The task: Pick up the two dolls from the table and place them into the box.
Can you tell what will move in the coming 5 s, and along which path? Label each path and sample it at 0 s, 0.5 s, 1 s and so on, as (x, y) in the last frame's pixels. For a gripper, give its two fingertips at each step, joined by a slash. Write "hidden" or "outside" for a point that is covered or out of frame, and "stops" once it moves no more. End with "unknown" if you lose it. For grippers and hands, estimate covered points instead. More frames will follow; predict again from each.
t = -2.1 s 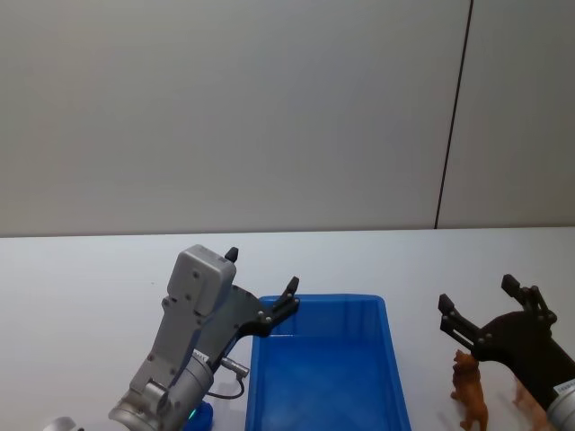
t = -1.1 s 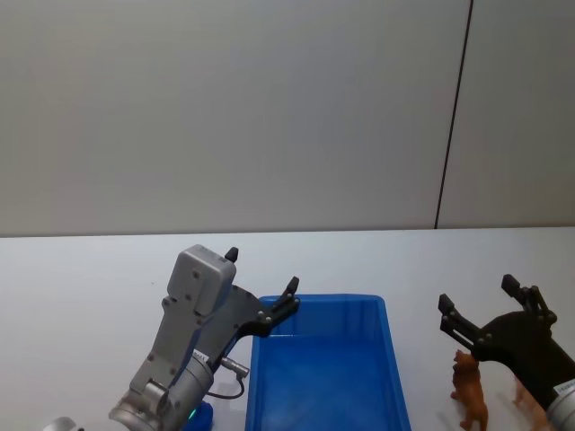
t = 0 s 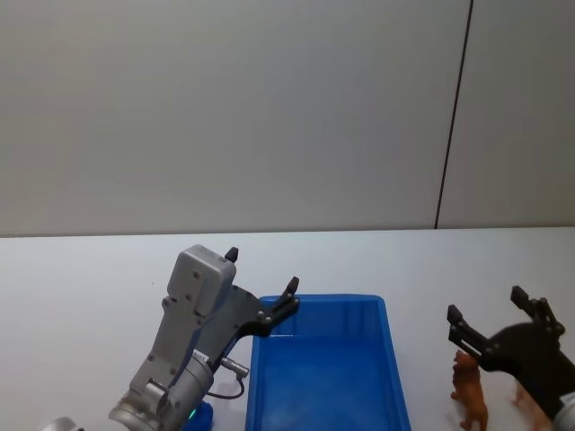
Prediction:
pink toy pig: (536, 399) (536, 399) (536, 399) (535, 398) (534, 397) (529, 389) (503, 353) (470, 324) (405, 335) (354, 395) (342, 427)
robot's right gripper: (451, 312)/(511, 293) (484, 344)/(546, 330) (515, 379)/outside (517, 392)/outside (514, 402)/(561, 395) (518, 404)/(540, 400) (506, 368)/(528, 363) (459, 334)/(480, 326) (391, 337)/(409, 326) (351, 346)/(380, 327) (360, 344)/(408, 317)

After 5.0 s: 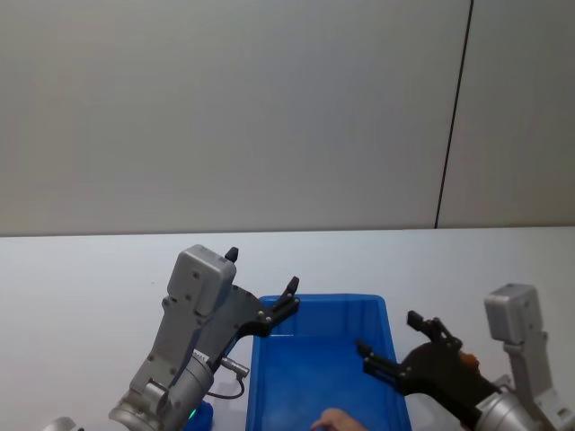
brown toy lion: (469, 391) (469, 391) (469, 391) (469, 391) (469, 390) (463, 381) (432, 370) (376, 374) (321, 378) (299, 379) (299, 379)
robot's right gripper: (360, 344)/(408, 317) (405, 342)/(459, 319) (437, 364)/(495, 344) (453, 394)/(512, 379) (464, 411)/(502, 403) (460, 403)/(476, 399) (440, 372)/(455, 366) (391, 341)/(406, 333) (363, 345)/(398, 325) (387, 342)/(440, 319) (429, 340)/(487, 322)

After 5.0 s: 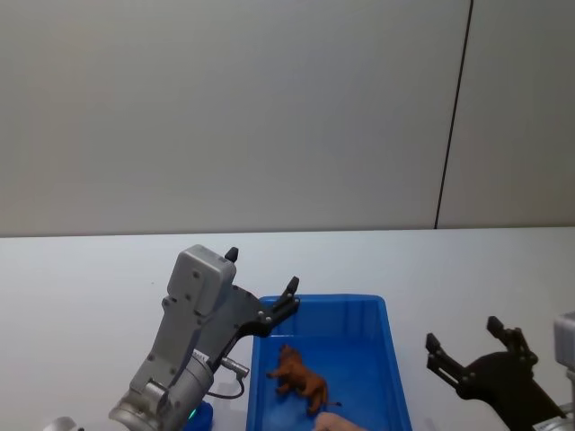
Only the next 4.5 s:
round blue toy: (193, 413) (193, 413) (193, 413) (193, 413) (193, 413) (193, 413) (192, 408) (198, 374) (227, 335) (252, 317)
robot's left gripper: (233, 253)/(291, 281) (221, 260)/(278, 287) (186, 292)/(242, 317) (166, 333)/(222, 356) (164, 365)/(218, 387) (176, 385)/(214, 401) (183, 390)/(199, 397) (188, 355)/(200, 360) (221, 312)/(230, 317) (271, 293)/(282, 301)
robot's right gripper: (429, 340)/(487, 322) (444, 340)/(503, 324) (448, 340)/(508, 324) stops

